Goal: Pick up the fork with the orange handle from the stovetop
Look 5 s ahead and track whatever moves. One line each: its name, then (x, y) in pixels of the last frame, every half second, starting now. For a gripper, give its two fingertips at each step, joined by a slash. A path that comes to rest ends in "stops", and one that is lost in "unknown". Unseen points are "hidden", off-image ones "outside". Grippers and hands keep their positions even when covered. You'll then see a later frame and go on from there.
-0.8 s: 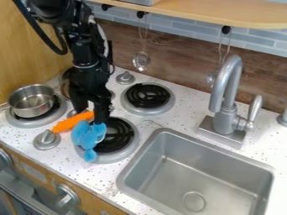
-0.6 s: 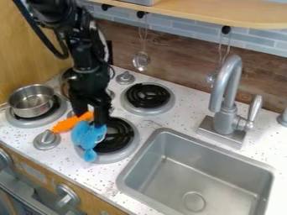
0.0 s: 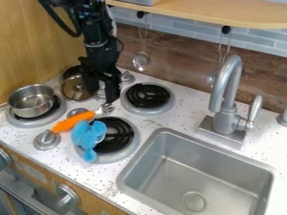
fork with orange handle: (82, 118) (82, 118) (82, 118) (82, 118) (82, 118) (82, 118) (82, 118) (82, 118) (82, 118) (84, 114) (87, 111)
small steel pot: (31, 101) (31, 101) (31, 101) (30, 101) (28, 99) (26, 96) (27, 96) (29, 97) stops
black robot gripper: (92, 92)/(112, 102) (79, 84)/(99, 93) (64, 90)/(83, 100) (53, 95)/(72, 107) (47, 100)/(64, 111) (46, 102)/(62, 112) (46, 103)/(61, 113) (45, 112)/(60, 123) (48, 125)/(61, 135) (51, 126)/(61, 133) (55, 125)/(62, 130)

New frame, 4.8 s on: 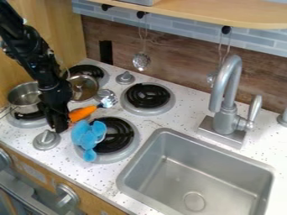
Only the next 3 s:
fork with orange handle: (86, 111) (88, 110) (91, 109) (94, 108) (96, 108) (99, 108) (100, 109)
black robot gripper: (53, 127)/(61, 132) (58, 121)/(64, 126) (62, 116)/(68, 121) (67, 110)/(72, 115) (69, 110)/(73, 115) (70, 112)/(74, 117) (70, 113)/(75, 118)

